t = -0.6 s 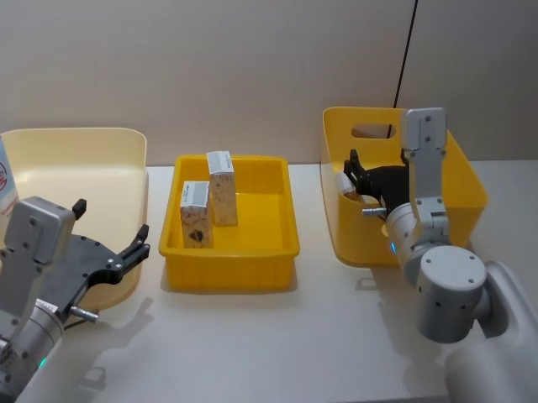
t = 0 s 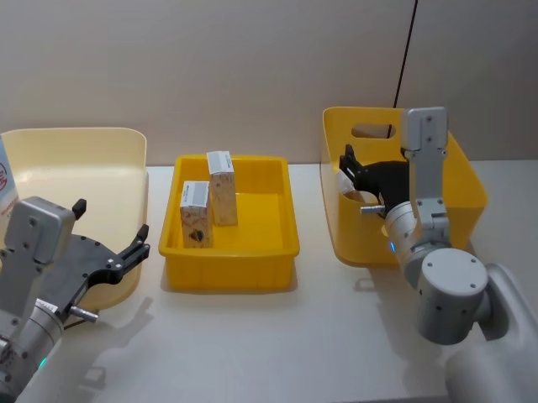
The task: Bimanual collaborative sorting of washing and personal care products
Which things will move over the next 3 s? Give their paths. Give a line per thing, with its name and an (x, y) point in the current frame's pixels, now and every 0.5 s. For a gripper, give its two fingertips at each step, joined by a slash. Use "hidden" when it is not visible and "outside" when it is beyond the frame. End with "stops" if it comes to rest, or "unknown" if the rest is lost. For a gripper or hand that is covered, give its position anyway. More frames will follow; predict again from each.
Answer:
right gripper: (349, 147)/(405, 143) (336, 123)/(395, 117) (334, 132)/(392, 124) (322, 175)/(378, 164) (306, 214)/(361, 197) (300, 229)/(354, 211) (300, 229)/(354, 211)

